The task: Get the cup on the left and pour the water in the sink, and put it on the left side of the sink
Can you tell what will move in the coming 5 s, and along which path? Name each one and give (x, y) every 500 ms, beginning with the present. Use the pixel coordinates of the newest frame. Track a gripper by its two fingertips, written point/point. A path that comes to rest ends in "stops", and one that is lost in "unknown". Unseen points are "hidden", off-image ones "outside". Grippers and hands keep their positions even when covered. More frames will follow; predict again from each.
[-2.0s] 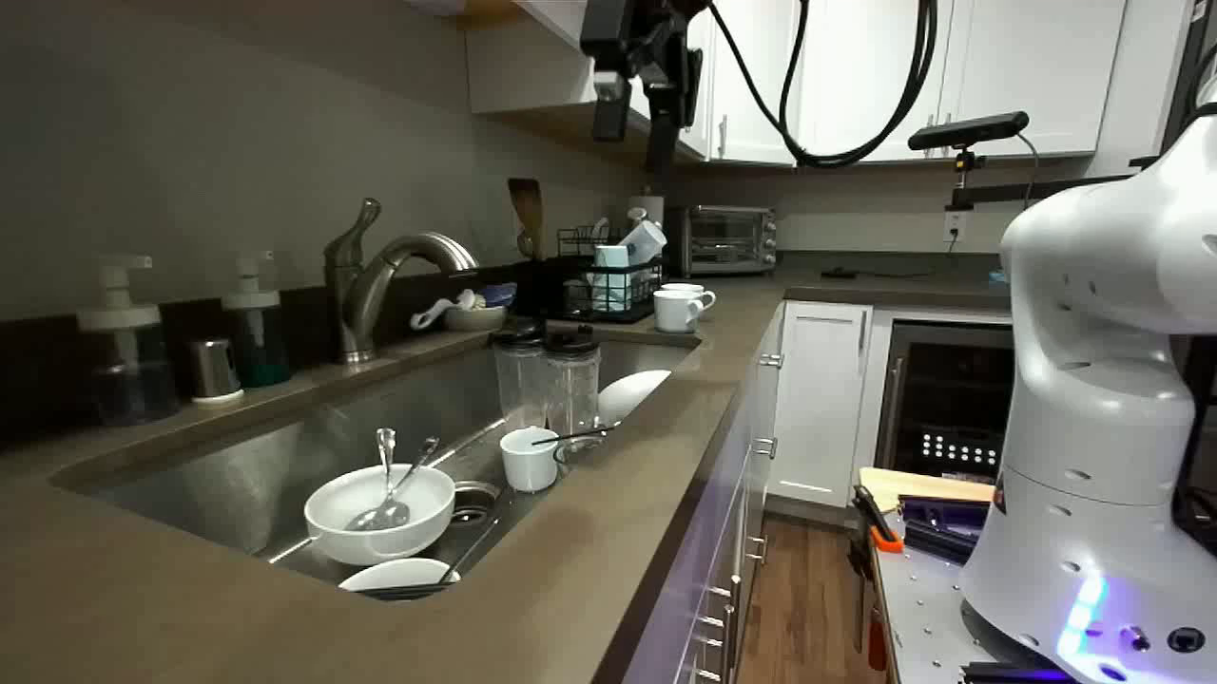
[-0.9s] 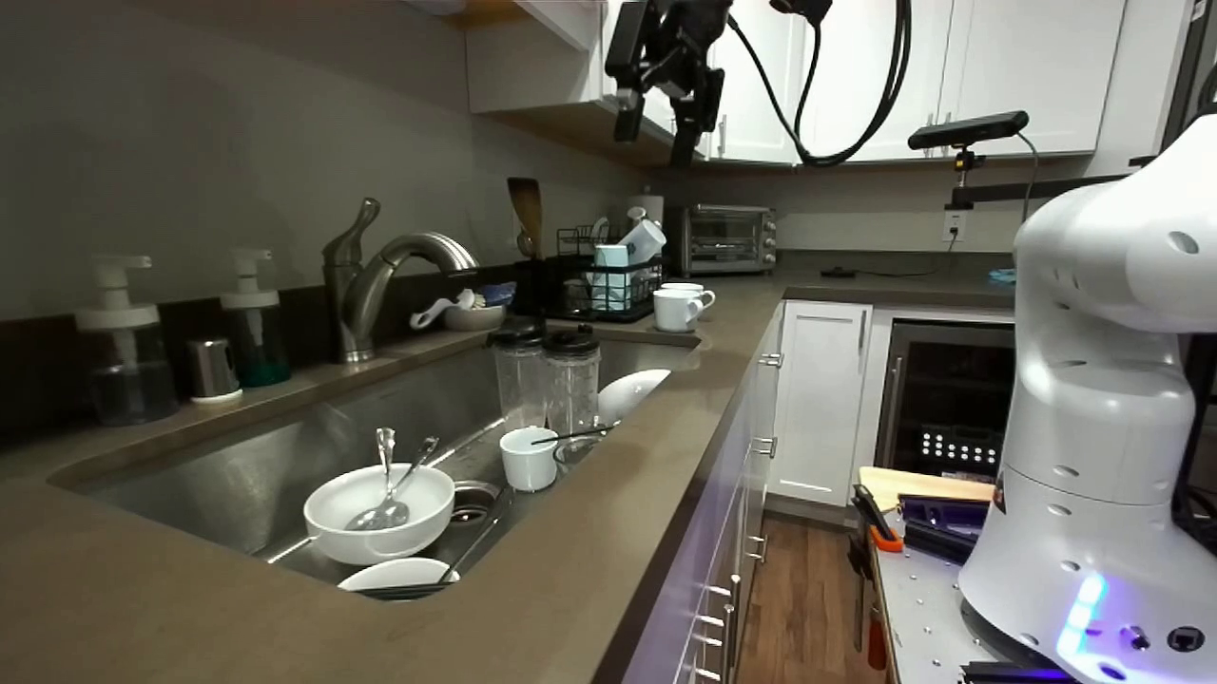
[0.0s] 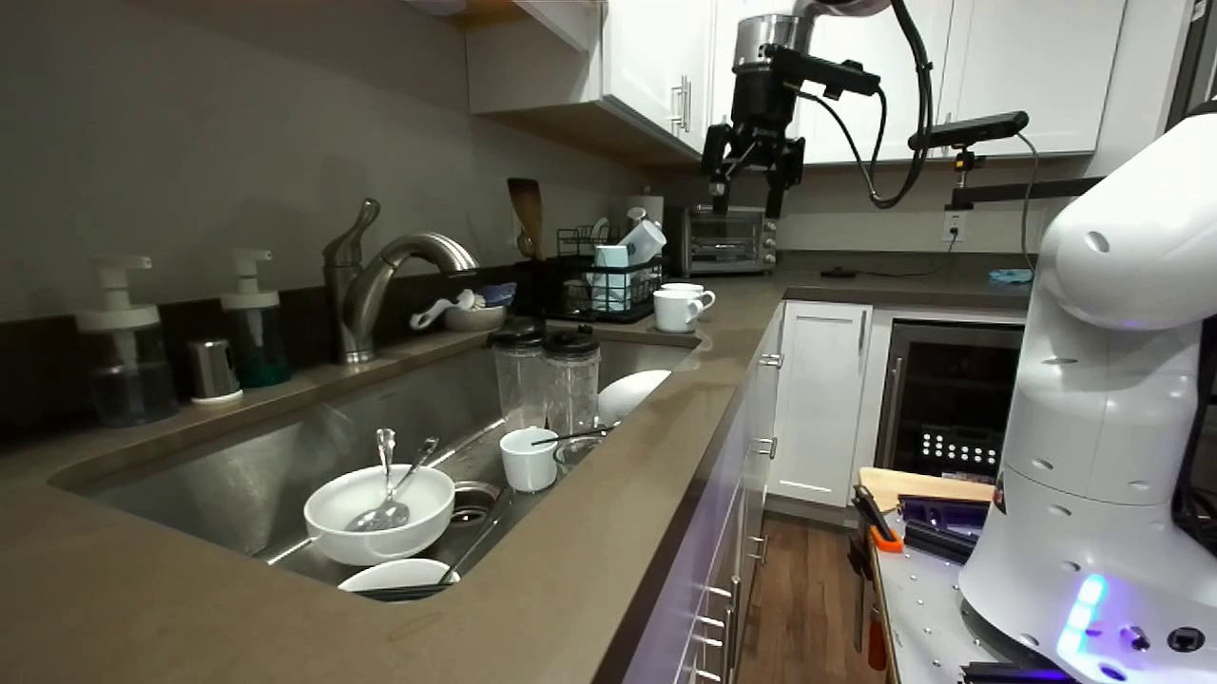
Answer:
gripper: (771, 219)/(722, 218) (782, 236)/(733, 237) (770, 243)/(723, 247) (754, 254)/(710, 258) (751, 265)/(711, 269) (747, 268)/(708, 273) (747, 268)/(708, 272) (786, 272)/(753, 277) (796, 268)/(769, 274) (752, 268)/(724, 273) (736, 281)/(701, 284)

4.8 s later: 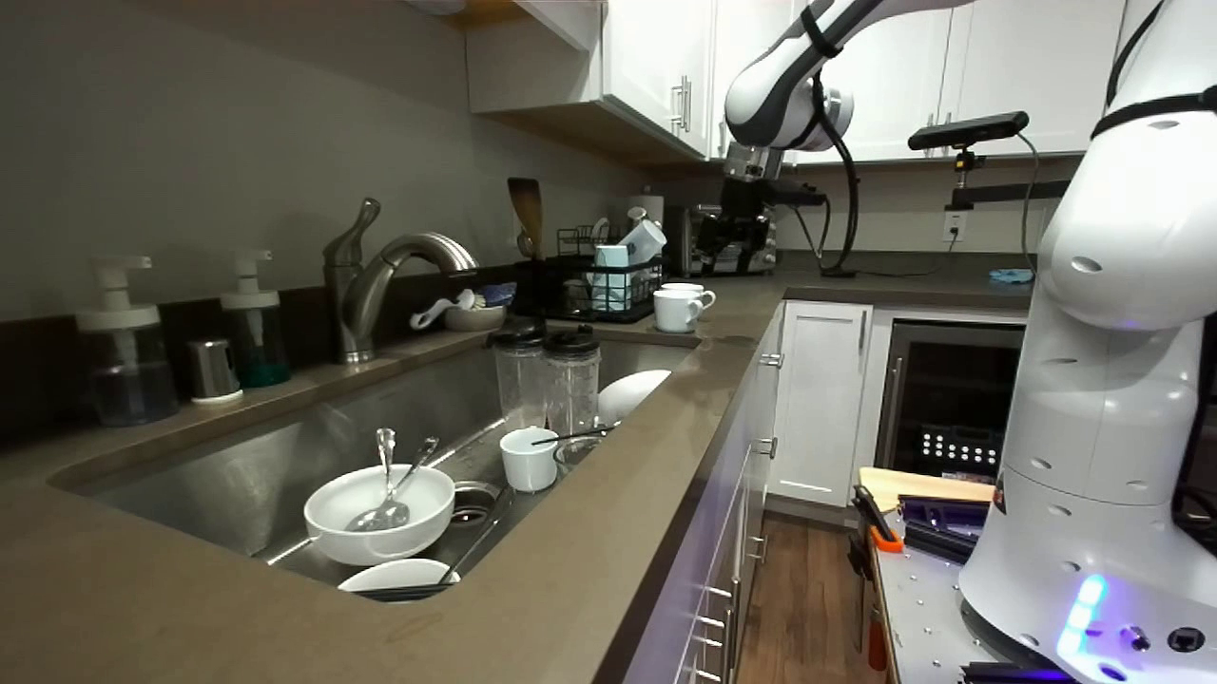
gripper: (740, 274)/(707, 278) (732, 291)/(696, 293) (728, 297)/(692, 300) (723, 295)/(688, 299) (718, 303)/(684, 308) (709, 310)/(678, 315) (700, 321)/(683, 323) (694, 325)/(688, 326) (695, 325)/(689, 326) (702, 324)/(697, 325) (711, 323)/(706, 325)

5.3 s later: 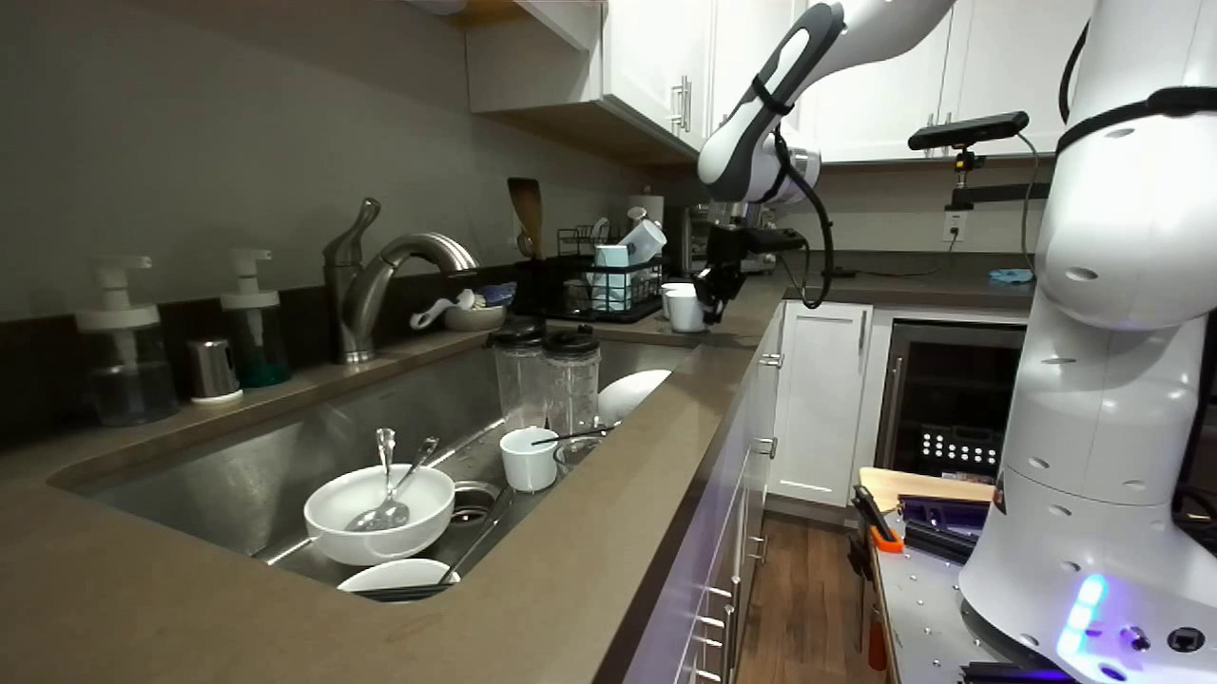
white cup: (688, 312) (687, 299) (685, 292) (674, 298) (658, 303) (647, 306) (627, 313) (594, 318) (581, 327) (576, 342) (578, 345)
gripper: (714, 323)/(709, 324) (714, 312)/(709, 313) (714, 303)/(709, 304) (705, 309)/(701, 311) (689, 314)/(685, 316) (679, 317)/(676, 319) (663, 324)/(659, 326) (631, 326)/(628, 330) (620, 333)/(617, 338) (617, 344)/(615, 349) (619, 343)/(618, 349)

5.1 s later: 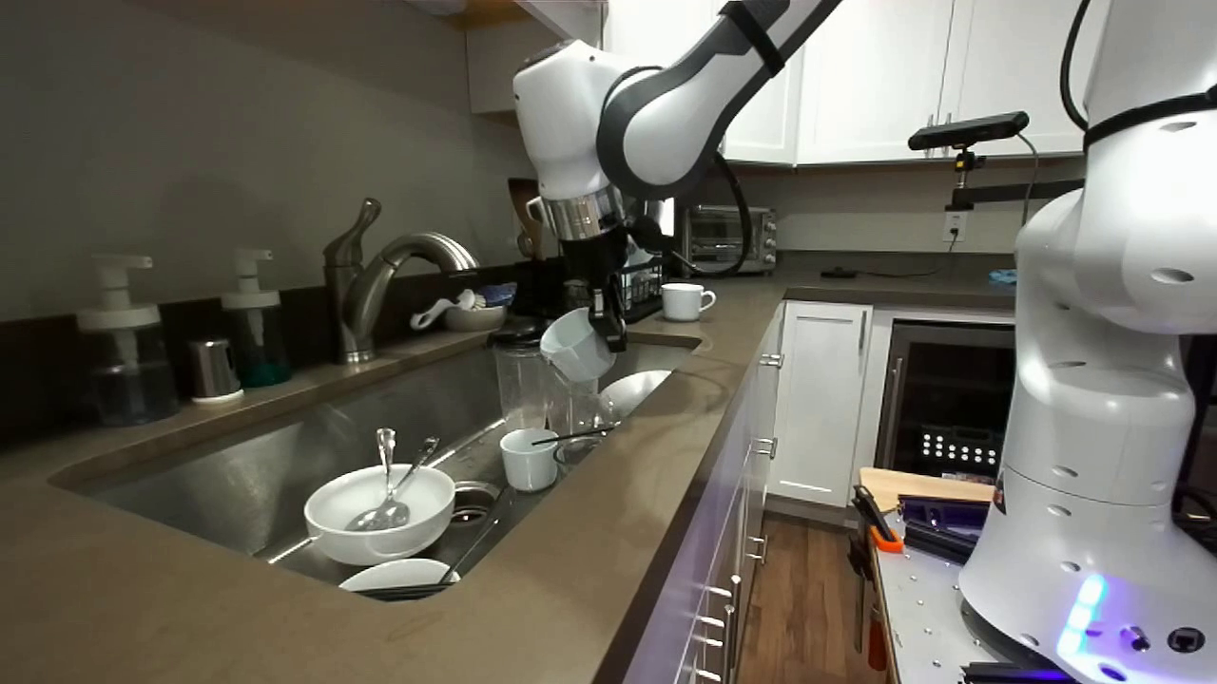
white cup: (578, 346) (580, 350) (580, 357) (579, 356) (563, 338) (555, 330) (557, 330) (570, 329) (582, 322) stops
gripper: (620, 342)/(619, 349) (623, 345)/(622, 352) (620, 350)/(621, 357) (619, 344)/(621, 351) (598, 322)/(602, 330) (590, 304)/(594, 313) (592, 308)/(596, 317) (602, 310)/(607, 319) (615, 302)/(620, 310) stops

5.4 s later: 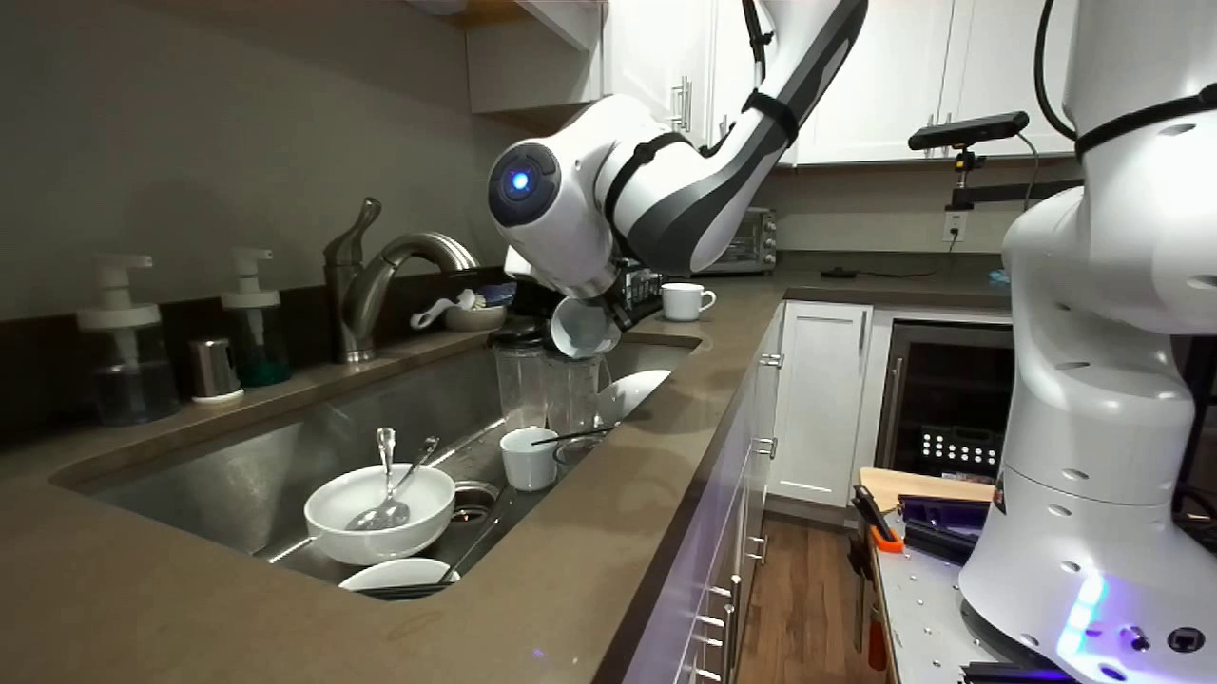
white cup: (588, 327) (593, 323) (598, 319) (601, 315) (603, 313) (606, 313) (607, 313) (607, 313) (607, 313) (594, 325) (569, 350)
gripper: (616, 303)/(621, 311) (622, 296)/(627, 304) (628, 286)/(634, 294) (633, 279)/(639, 287) (637, 277)/(643, 285) (639, 276)/(646, 283) (641, 272)/(648, 280) (641, 272)/(648, 280) (641, 272)/(648, 280) (637, 279)/(644, 287) (599, 316)/(606, 324)

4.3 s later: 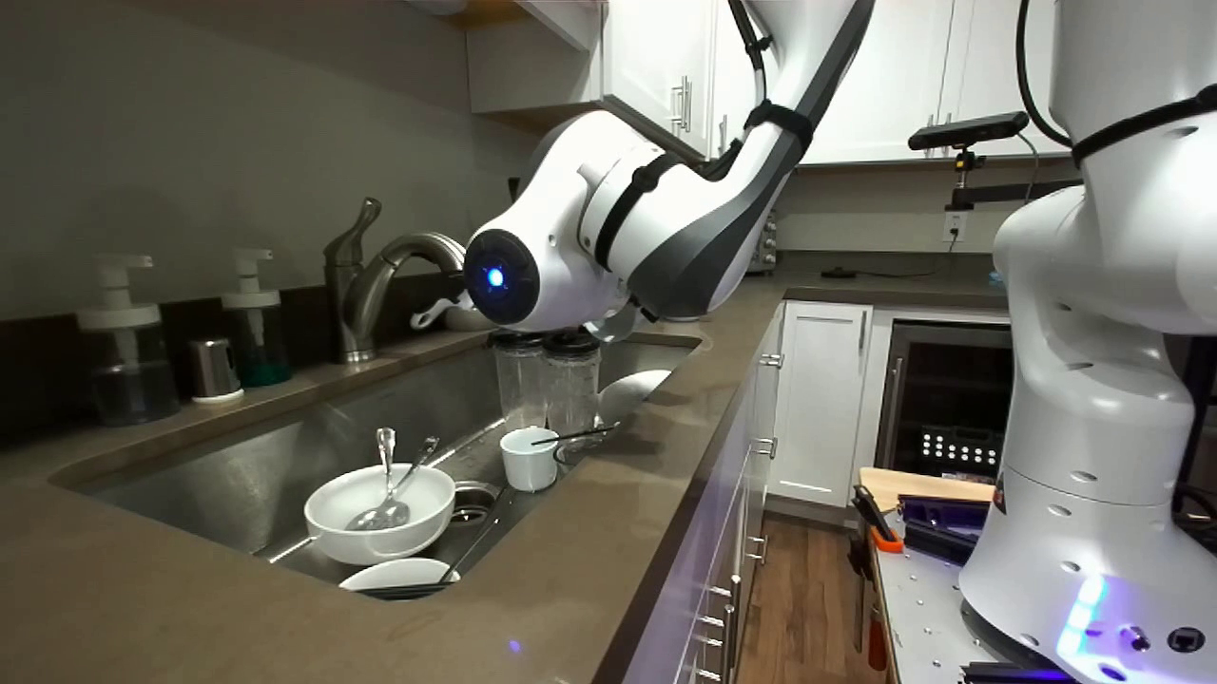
white cup: (607, 313) (581, 338) (553, 363) (513, 372) (473, 377) (438, 387) (373, 399) (310, 394) (247, 426) (173, 460) (73, 487)
gripper: (641, 272)/(648, 280) (614, 302)/(621, 310) (589, 332)/(596, 340) (556, 348)/(563, 357) (515, 356)/(522, 366) (485, 368)/(492, 379) (431, 387)/(437, 399) (378, 393)/(384, 406) (333, 408)/(337, 421) (265, 464)/(269, 478) (182, 489)/(185, 503)

